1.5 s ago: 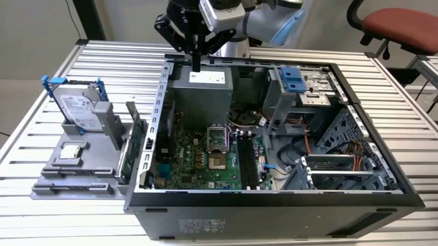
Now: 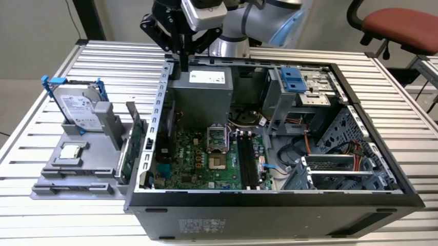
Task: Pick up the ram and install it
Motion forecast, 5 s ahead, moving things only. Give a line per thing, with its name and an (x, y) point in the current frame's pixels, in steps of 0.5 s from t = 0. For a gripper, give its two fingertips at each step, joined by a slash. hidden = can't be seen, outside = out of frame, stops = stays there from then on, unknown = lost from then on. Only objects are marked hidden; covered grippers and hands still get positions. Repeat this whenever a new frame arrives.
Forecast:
gripper: (186, 69)/(186, 69) (181, 69)/(181, 69) (177, 68)/(177, 68) (172, 68)/(172, 68) (167, 68)/(167, 68) (165, 68)/(165, 68) (164, 64)/(164, 64) (164, 62)/(164, 62) (164, 62)/(164, 62) (164, 62)/(164, 62) (159, 62)/(159, 62)

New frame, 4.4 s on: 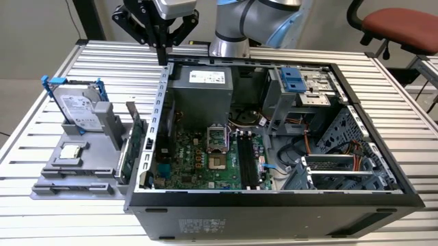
gripper: (164, 62)/(164, 62) (160, 62)/(160, 62) (155, 62)/(155, 62) (150, 62)/(150, 62) (144, 62)/(144, 62) (139, 62)/(139, 62) (134, 61)/(134, 61) (128, 61)/(128, 61) (123, 61)/(123, 61) (117, 61)/(117, 61) (112, 61)/(112, 61)

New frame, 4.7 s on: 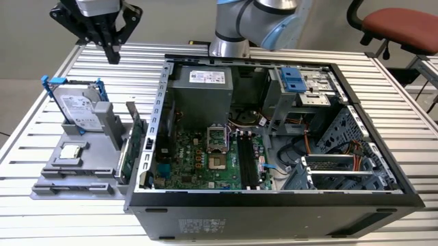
gripper: (115, 61)/(115, 61) (110, 61)/(110, 61) (105, 61)/(105, 61) (100, 61)/(100, 61) (94, 61)/(94, 61) (88, 61)/(88, 61) (82, 60)/(82, 60) (76, 60)/(76, 60) (70, 60)/(70, 60) (64, 60)/(64, 60) (58, 60)/(58, 60)

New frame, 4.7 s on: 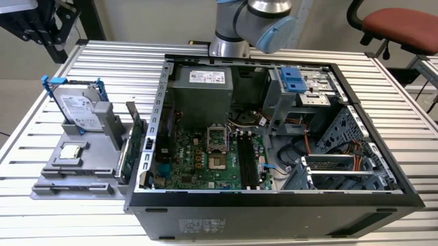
gripper: (61, 60)/(61, 60) (56, 60)/(56, 60) (53, 60)/(53, 60) (51, 60)/(51, 60) (51, 60)/(51, 60) (49, 62)/(49, 62) (48, 64)/(48, 64) (46, 66)/(46, 66) (45, 67)/(45, 67) (43, 69)/(43, 69) (41, 73)/(41, 73)

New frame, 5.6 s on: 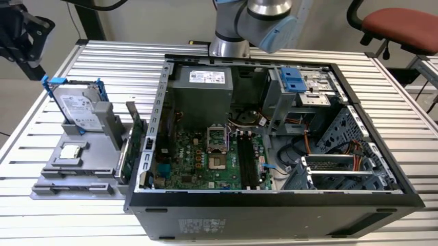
gripper: (38, 77)/(38, 77) (35, 81)/(35, 81) (32, 84)/(32, 84) (29, 88)/(29, 88) (26, 92)/(26, 92) (22, 96)/(22, 96) (20, 100)/(20, 100) (17, 103)/(17, 103) (15, 106)/(15, 106) stops

